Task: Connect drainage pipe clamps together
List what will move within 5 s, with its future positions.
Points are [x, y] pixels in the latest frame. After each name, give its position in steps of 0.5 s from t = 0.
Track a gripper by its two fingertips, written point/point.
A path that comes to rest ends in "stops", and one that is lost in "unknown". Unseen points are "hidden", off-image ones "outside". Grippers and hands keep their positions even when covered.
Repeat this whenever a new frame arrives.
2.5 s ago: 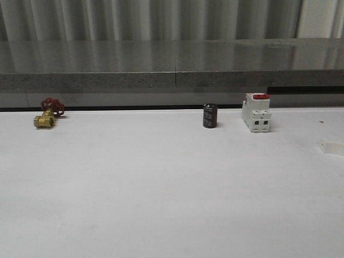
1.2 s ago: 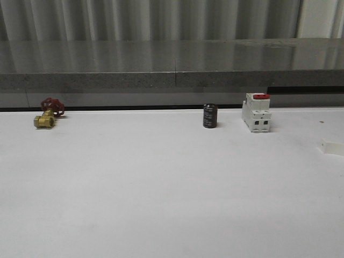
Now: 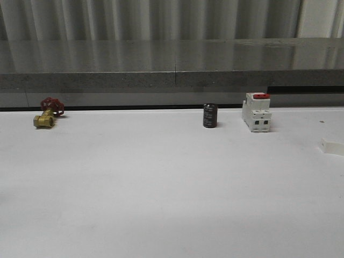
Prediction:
robot's left gripper: outside outside outside [34, 147]/[44, 145] [62, 172]/[79, 169] [45, 122]/[51, 122] outside outside stops

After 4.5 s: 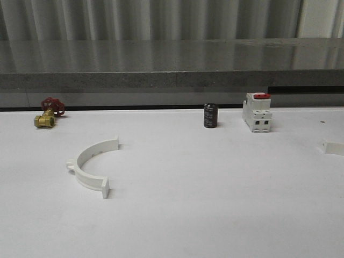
white half-ring pipe clamp: [334, 147] [334, 147] [334, 147] [335, 139] [284, 146] [219, 151] [169, 157] [142, 164] [133, 167] stops
robot's right gripper: outside outside outside outside [305, 152]/[320, 155] [235, 149]/[249, 149] [179, 152]/[190, 152] [151, 162]/[163, 163] [139, 163]/[163, 165] [155, 118]/[158, 117] [229, 97]/[229, 97]

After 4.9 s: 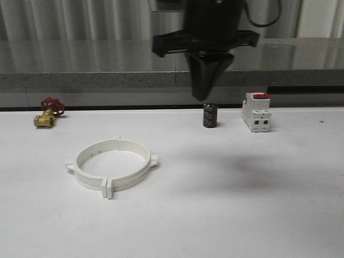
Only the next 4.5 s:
robot's right gripper: [205, 99]/[205, 99] [334, 87]/[334, 87] outside outside stops

